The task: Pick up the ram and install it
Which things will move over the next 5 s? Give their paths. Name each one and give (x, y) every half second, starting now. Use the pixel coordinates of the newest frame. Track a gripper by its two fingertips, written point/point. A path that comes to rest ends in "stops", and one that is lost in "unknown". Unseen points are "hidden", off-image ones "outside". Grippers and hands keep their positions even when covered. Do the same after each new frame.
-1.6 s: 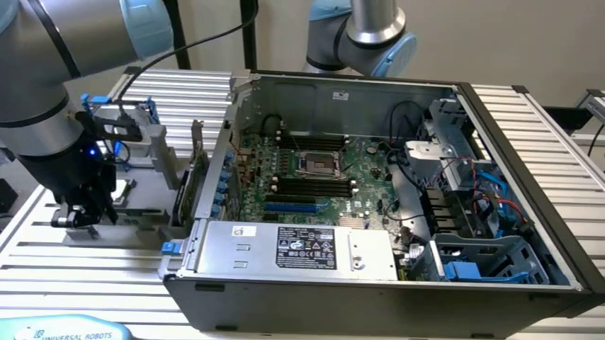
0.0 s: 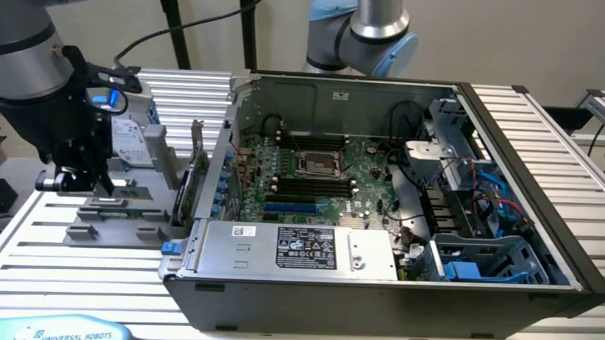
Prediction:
green RAM stick: (104, 192) (107, 181) (111, 170) (119, 158) (129, 148) (148, 147) (167, 145) (185, 144) (204, 143) (222, 141) (242, 140)
gripper: (106, 191)/(105, 193) (110, 181)/(109, 182) (115, 169)/(114, 171) (123, 156)/(122, 158) (136, 146)/(135, 148) (154, 143)/(154, 145) (174, 143)/(173, 145) (193, 142)/(193, 144) (212, 141)/(212, 143) (231, 140)/(231, 142) (250, 139)/(250, 141)

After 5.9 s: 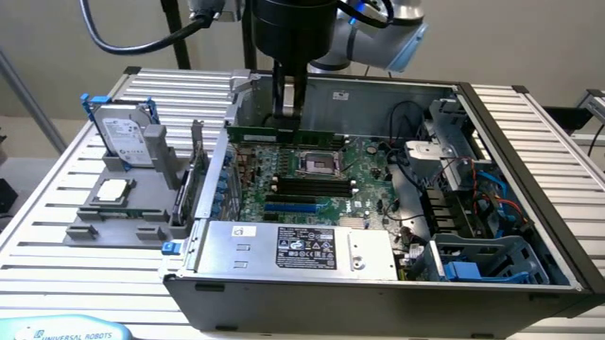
green RAM stick: (280, 136) (292, 134) (303, 131) (307, 128) (310, 126) (310, 124) (311, 124) (314, 127) stops
gripper: (282, 136)/(282, 138) (298, 134)/(298, 136) (307, 132)/(307, 133) (312, 128)/(312, 130) (314, 125)/(314, 126) (314, 124)/(314, 125) (313, 124)/(313, 125) (315, 127)/(315, 128) stops

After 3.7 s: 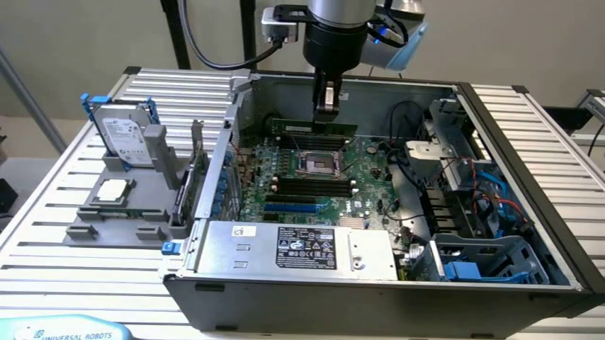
green RAM stick: (315, 127) (315, 128) (316, 128) (316, 128) (316, 128) (317, 130) (317, 133) (317, 139) (317, 143) (317, 147) (317, 153)
gripper: (318, 128)/(318, 129) (319, 129)/(319, 130) (319, 129)/(320, 130) (319, 129)/(319, 130) (319, 129)/(320, 130) (320, 129)/(320, 130) (320, 133)/(320, 134) (319, 138)/(319, 139) (319, 142)/(319, 143) (320, 147)/(320, 148) (320, 152)/(320, 153)

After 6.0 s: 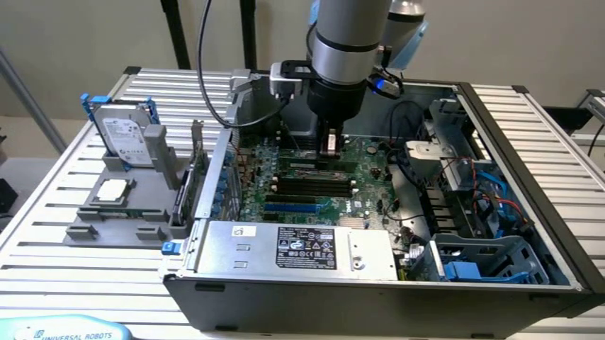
green RAM stick: (318, 164) (318, 171) (317, 175) (316, 179) stops
gripper: (320, 165)/(321, 166) (321, 171)/(321, 172) (320, 175)/(320, 176) (320, 178)/(320, 180) (319, 182)/(319, 183) stops

